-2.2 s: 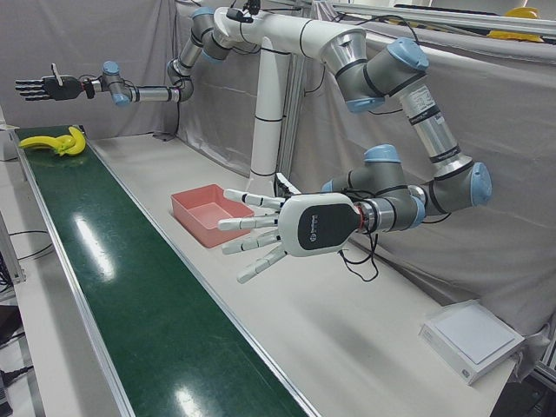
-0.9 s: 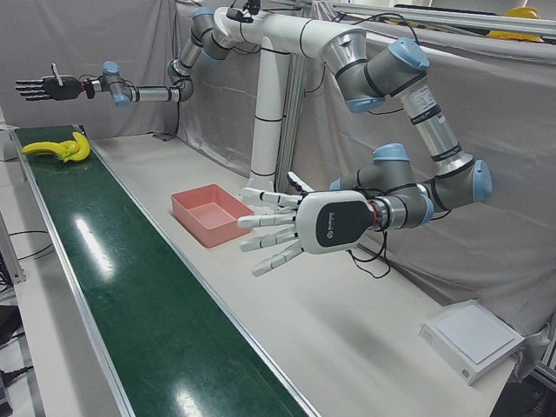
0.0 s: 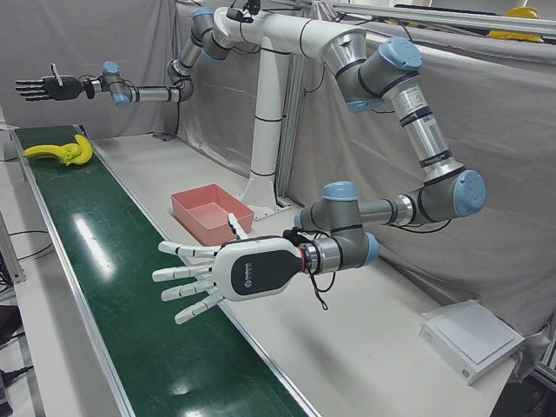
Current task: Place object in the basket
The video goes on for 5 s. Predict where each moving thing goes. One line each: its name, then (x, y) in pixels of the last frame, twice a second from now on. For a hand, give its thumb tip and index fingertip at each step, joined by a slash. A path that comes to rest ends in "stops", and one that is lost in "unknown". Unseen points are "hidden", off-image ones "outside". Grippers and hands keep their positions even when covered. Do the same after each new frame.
yellow banana bunch: (64, 152) (66, 154) (67, 157) (69, 159) (70, 162) (72, 164) (73, 166) (75, 169) (77, 172) (78, 175) (80, 178)
right robot hand: (230, 215)/(159, 247) (222, 225)/(151, 257) (214, 235)/(143, 267) (207, 245)/(135, 276) (208, 240)/(133, 275) (209, 237)/(132, 273) (209, 236)/(132, 270) (209, 235)/(133, 268) (210, 235)/(135, 268) (212, 233)/(137, 264) (215, 228)/(141, 257)

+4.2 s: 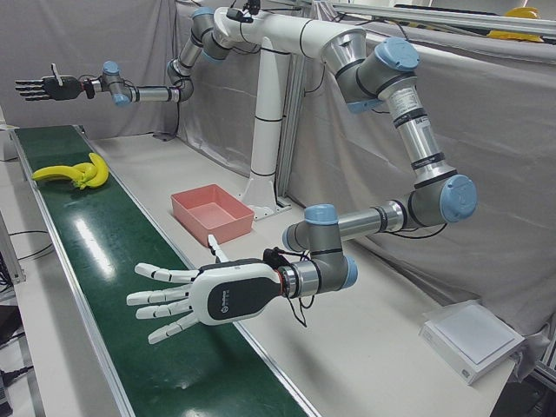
yellow banana bunch: (77, 173) (79, 176) (81, 179) (83, 182) (85, 185) (87, 188) (88, 191) (90, 194) (92, 198) (94, 201) (96, 205)
right robot hand: (210, 235)/(135, 268) (213, 231)/(139, 261) (216, 226)/(142, 254) (218, 222)/(144, 248) (219, 222)/(144, 248) (220, 222)/(145, 250) (224, 224)/(150, 252) (234, 225)/(165, 253) (244, 225)/(179, 253) (233, 226)/(168, 253) (209, 226)/(138, 251)

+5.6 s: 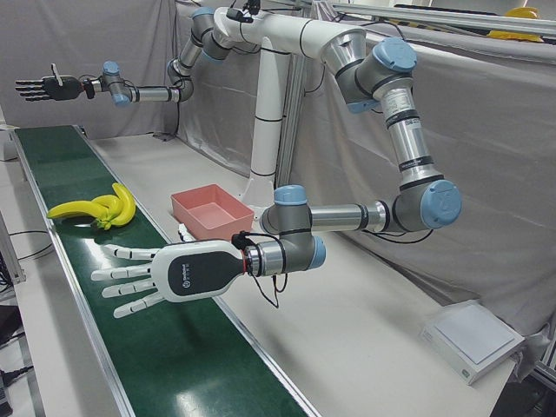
yellow banana bunch: (99, 209) (101, 213) (104, 217) (106, 221) (108, 225) (111, 230) (114, 235) (116, 240) (119, 246) (121, 251) (124, 256)
right robot hand: (182, 226)/(104, 248) (180, 225)/(101, 247) (176, 224)/(98, 245) (169, 225)/(95, 241) (162, 226)/(92, 237) (156, 225)/(90, 233) (150, 223)/(88, 227) (145, 221)/(87, 222) (143, 223)/(88, 222) (145, 227)/(90, 227) (146, 234)/(94, 232)

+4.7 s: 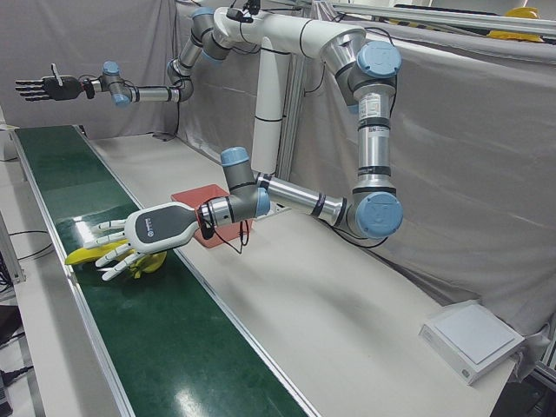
yellow banana bunch: (122, 254) (125, 258) (127, 262) (130, 266) (139, 249) (148, 232) (159, 216) (179, 209) (200, 201) (219, 195) (218, 202)
right robot hand: (146, 229)/(91, 228) (147, 236)/(96, 234) (147, 243)/(100, 240) (148, 250)/(104, 244) (154, 236)/(112, 228) (161, 222)/(120, 211) (168, 208)/(129, 194) (187, 200)/(152, 190) (205, 192)/(174, 186) (222, 184)/(194, 181) (223, 177)/(193, 178)

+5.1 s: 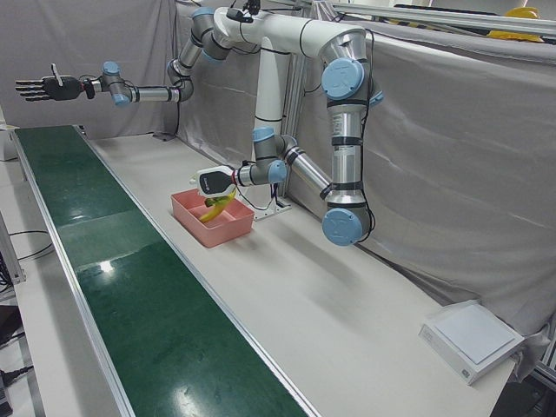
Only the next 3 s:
right robot hand: (223, 176)/(193, 177) (225, 159)/(189, 175) (227, 145)/(187, 166) (227, 136)/(185, 155) (220, 136)/(180, 156) (213, 138)/(175, 160) (207, 142)/(170, 165)

